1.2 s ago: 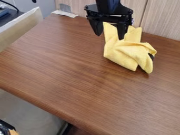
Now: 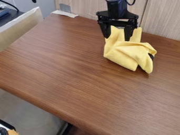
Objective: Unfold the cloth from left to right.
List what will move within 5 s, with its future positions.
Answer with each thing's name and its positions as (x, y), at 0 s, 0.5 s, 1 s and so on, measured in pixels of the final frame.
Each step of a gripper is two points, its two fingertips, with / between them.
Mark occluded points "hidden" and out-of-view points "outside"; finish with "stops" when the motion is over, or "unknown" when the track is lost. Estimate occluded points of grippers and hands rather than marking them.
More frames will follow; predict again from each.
yellow cloth: (128, 48) (128, 48) (128, 48) (127, 48) (113, 48) (100, 47) (109, 47) (117, 47) (121, 49) (122, 50) (122, 50)
black robot gripper: (107, 38)/(127, 42) (108, 43)/(125, 45) (110, 46)/(123, 47) (115, 47)/(119, 48) (101, 47)/(105, 48) (87, 45)/(91, 45) (110, 33)/(114, 34) (132, 34)/(137, 35) (143, 48)/(147, 50) (144, 54)/(152, 58) (141, 51)/(155, 57)

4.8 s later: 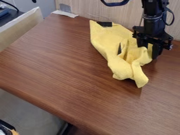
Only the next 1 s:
yellow cloth: (122, 50) (121, 50) (119, 51)
black robot gripper: (143, 54)/(154, 59) (138, 47)/(156, 54) (133, 37)/(153, 45)

